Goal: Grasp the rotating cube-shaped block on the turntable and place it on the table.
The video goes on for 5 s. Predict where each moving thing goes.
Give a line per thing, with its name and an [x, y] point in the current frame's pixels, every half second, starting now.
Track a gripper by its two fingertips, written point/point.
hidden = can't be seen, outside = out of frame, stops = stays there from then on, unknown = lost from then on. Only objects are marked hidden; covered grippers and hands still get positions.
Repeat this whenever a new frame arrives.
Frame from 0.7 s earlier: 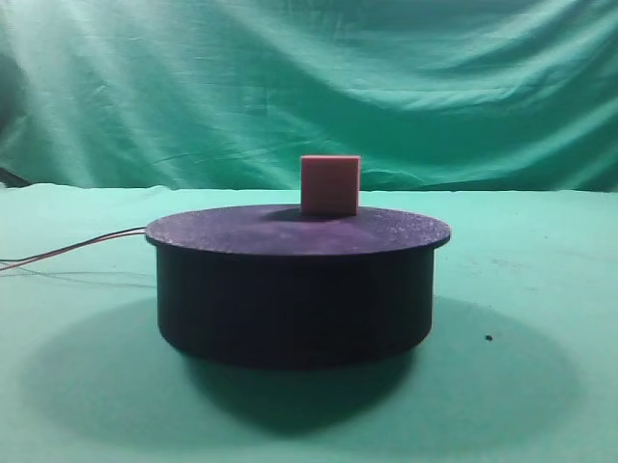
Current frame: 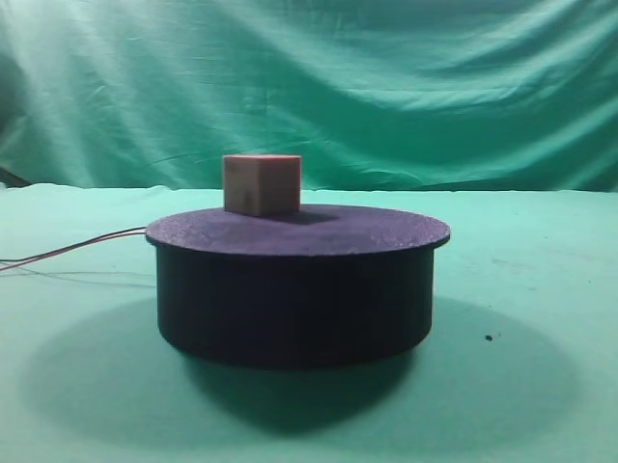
red cube block: [262, 185] [254, 190] [246, 195] [239, 200] [295, 199] [353, 197] [424, 177] [515, 128] [564, 282] [555, 287] [555, 287]
black robot gripper: outside outside outside outside outside outside [376, 110]/[496, 147] [496, 115]/[555, 115] [548, 203]/[606, 196] [544, 92]/[615, 94] outside

